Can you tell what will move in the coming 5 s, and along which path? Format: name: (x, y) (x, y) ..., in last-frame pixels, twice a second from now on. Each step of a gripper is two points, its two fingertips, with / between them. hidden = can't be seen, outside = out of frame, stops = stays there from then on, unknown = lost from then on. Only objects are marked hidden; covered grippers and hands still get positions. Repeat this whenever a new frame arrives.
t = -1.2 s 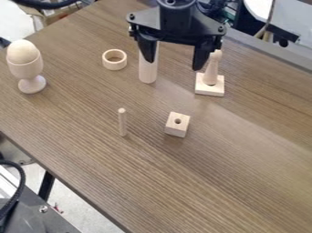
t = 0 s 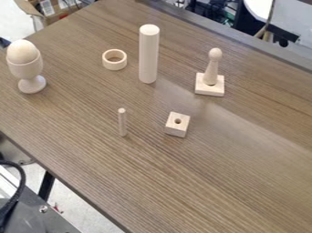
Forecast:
wooden ring: (115, 59) (115, 59) (115, 59) (115, 59) (115, 59) (115, 59) (115, 59) (115, 59) (114, 53) (114, 36) (114, 20)
black robot gripper: outside outside (104, 15)/(125, 0) (101, 26)/(120, 6) (105, 38)/(122, 16) (107, 45)/(124, 27) (107, 50)/(125, 35) (106, 53)/(124, 40) (106, 53)/(124, 39) (106, 41)/(124, 27) (105, 30)/(123, 16)

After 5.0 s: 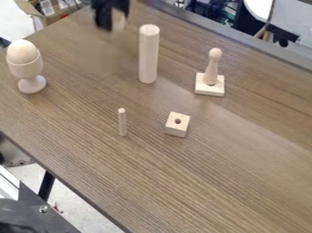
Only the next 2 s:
wooden ring: (114, 20) hidden hidden hidden (150, 9)
black robot gripper: (105, 30)/(123, 16) outside outside outside (141, 19)/(159, 3)

